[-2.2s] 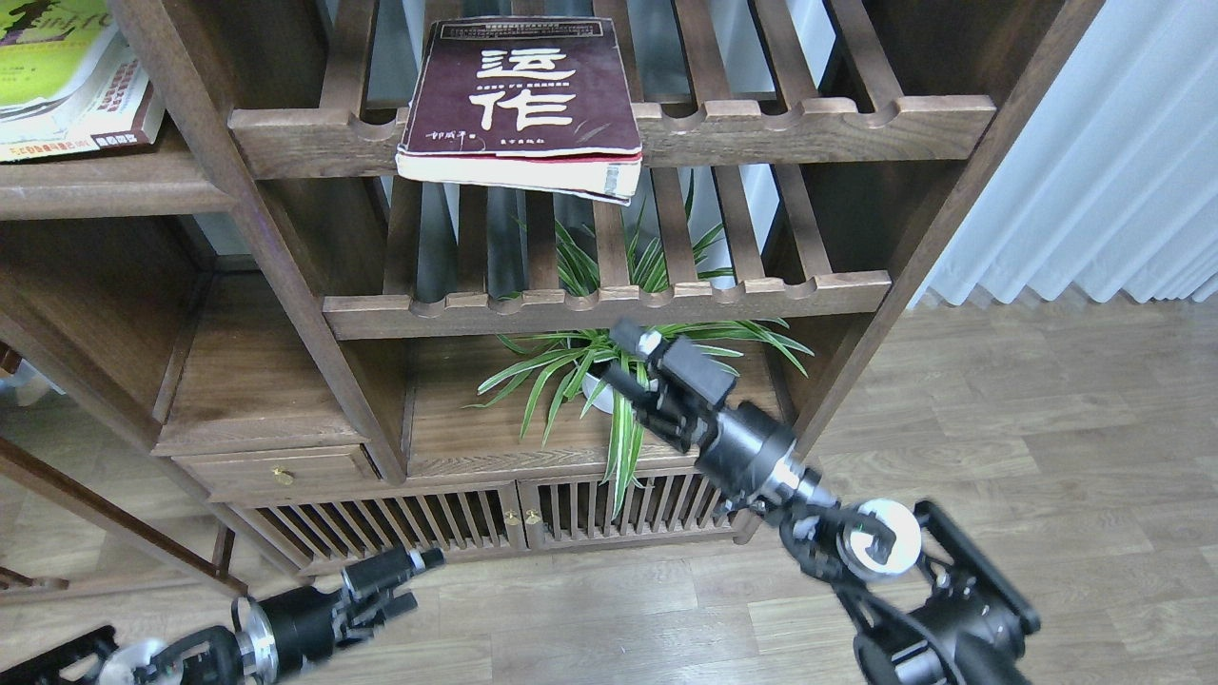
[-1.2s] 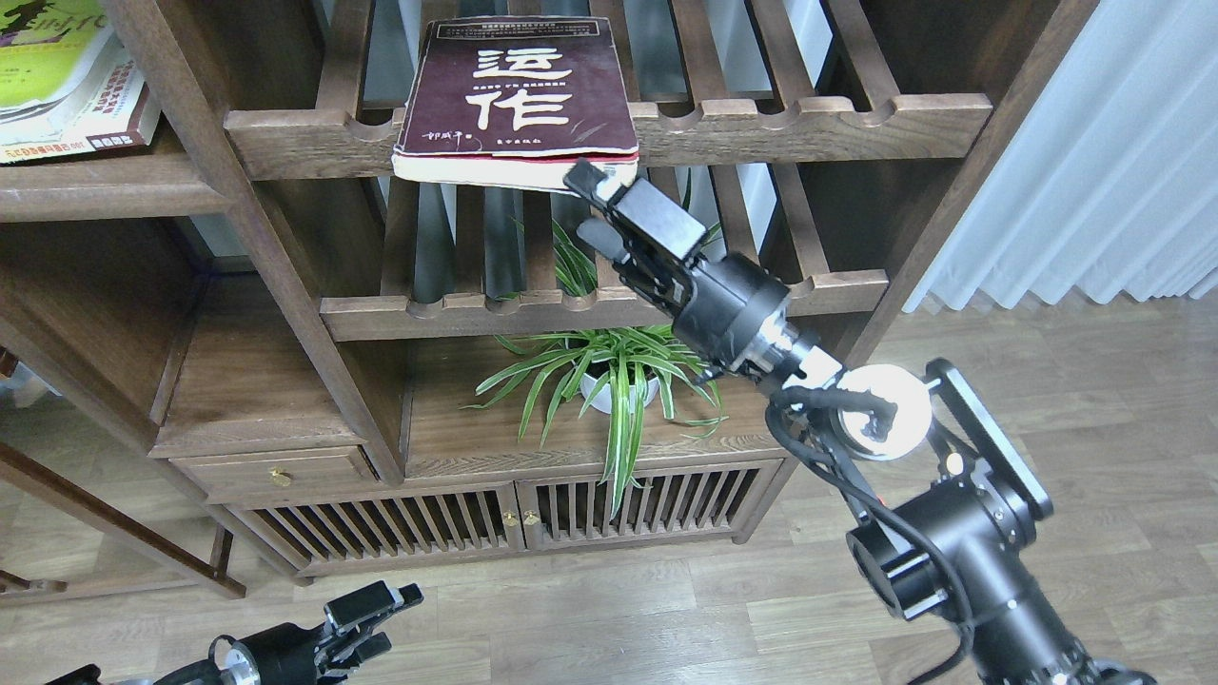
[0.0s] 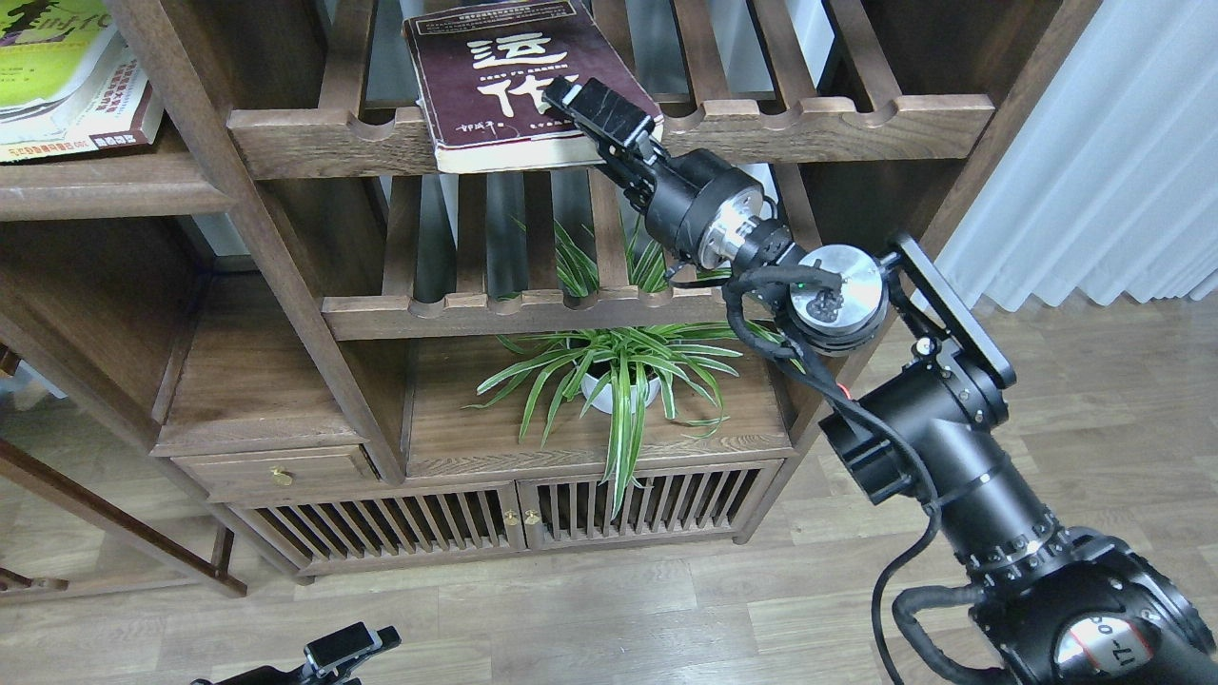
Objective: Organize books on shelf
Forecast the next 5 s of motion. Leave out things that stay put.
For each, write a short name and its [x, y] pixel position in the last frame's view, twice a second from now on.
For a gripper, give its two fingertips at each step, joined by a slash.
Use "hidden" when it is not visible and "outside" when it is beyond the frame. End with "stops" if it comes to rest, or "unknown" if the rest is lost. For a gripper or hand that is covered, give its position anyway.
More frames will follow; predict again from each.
maroon book with Chinese title: [527, 82] [513, 79] [499, 108] [545, 202] [522, 291] [509, 293] [525, 308] [534, 325] [534, 329] [551, 310] [553, 296]
robot's left gripper: [375, 634]/outside [374, 642]/outside [370, 639]/outside [400, 581]/[442, 644] [415, 342]/[487, 397] [432, 345]/[506, 406] [399, 358]/[476, 412] [425, 339]/[496, 392] [472, 304]/[540, 345] [514, 258]/[546, 275] [520, 273]/[520, 273]
robot's right gripper: [605, 93]/[553, 153] [568, 86]/[566, 89] [561, 165]/[559, 168] [594, 285]/[594, 285] [564, 325]/[563, 325] [558, 333]/[558, 333] [563, 342]/[563, 343] [558, 351]/[558, 352] [556, 347]/[556, 348] [538, 365]/[537, 366] [543, 360]/[528, 382]

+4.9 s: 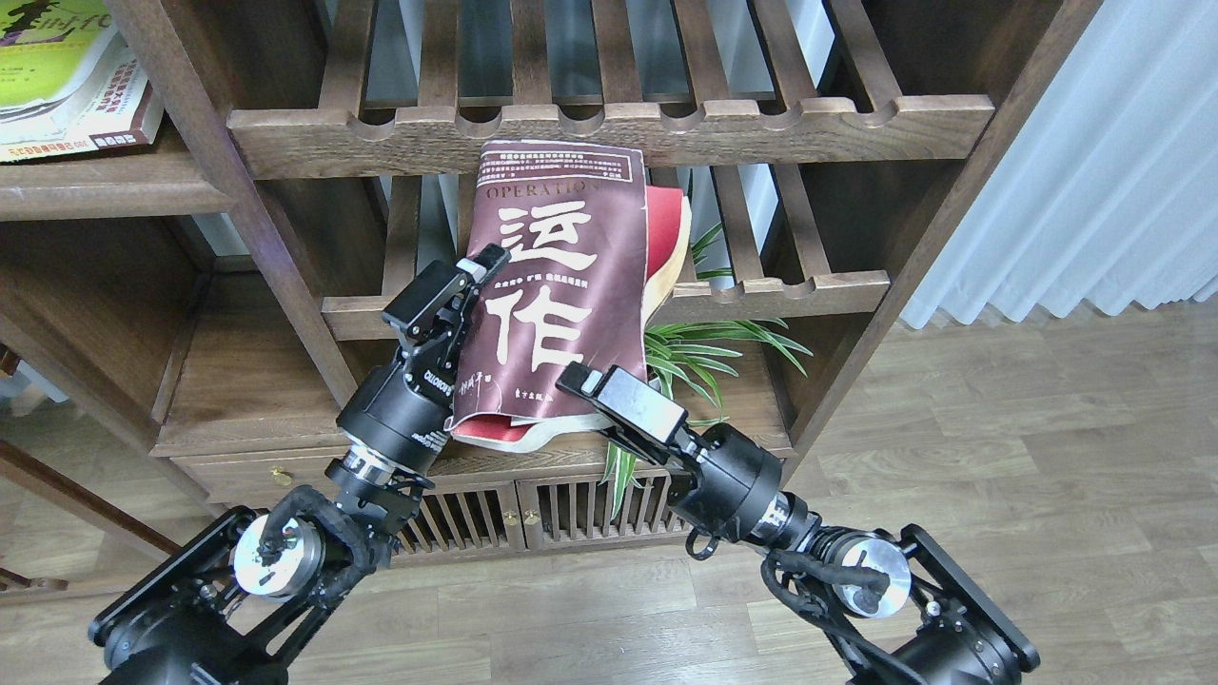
maroon book with Chinese title: [563, 291] [494, 324] [365, 356] [206, 342] [30, 156] hidden hidden [0, 25] [0, 14] [0, 13] [2, 24]
robot's left gripper: [531, 260]/[531, 260] [449, 297]/[449, 297] [329, 326]/[329, 326] [171, 279]/[172, 279] outside outside outside outside outside outside outside
robot's right gripper: [539, 364]/[532, 373] [563, 387]/[511, 481] [554, 424]/[506, 517] [558, 430]/[512, 520] [560, 429]/[514, 519] [561, 426]/[517, 515] [562, 424]/[517, 513] [564, 430]/[519, 518] stops

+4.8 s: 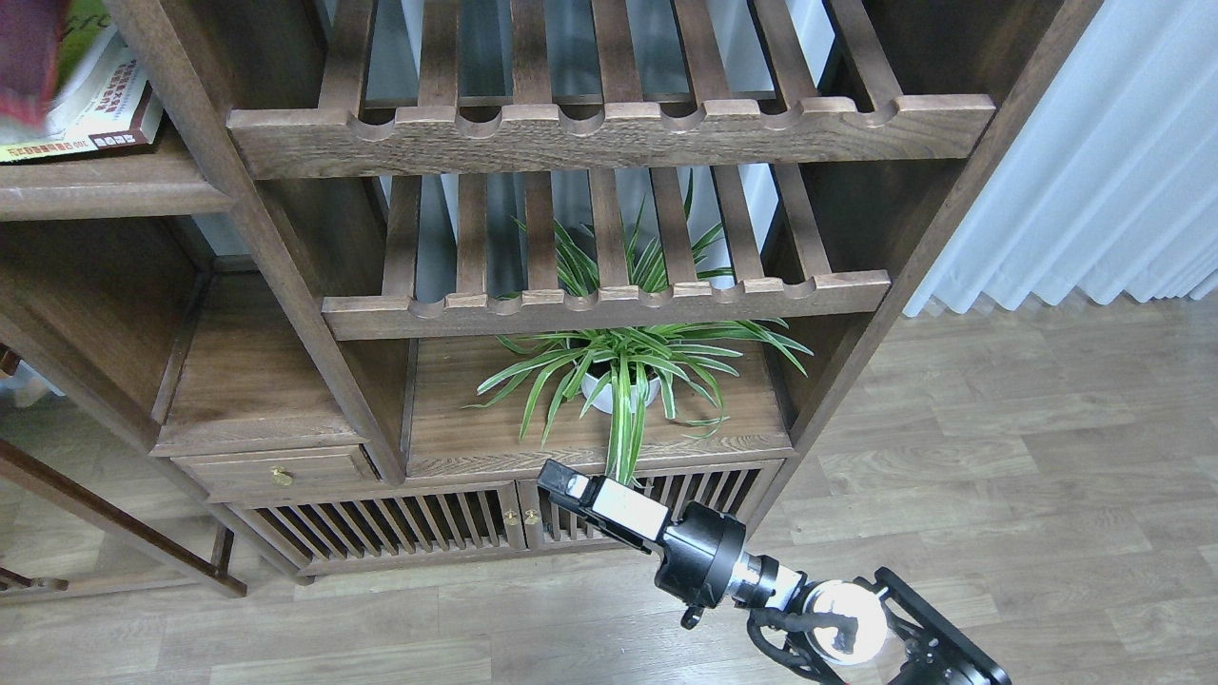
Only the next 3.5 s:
robot's left gripper: outside outside outside outside outside outside [279, 372]/[280, 462] unknown

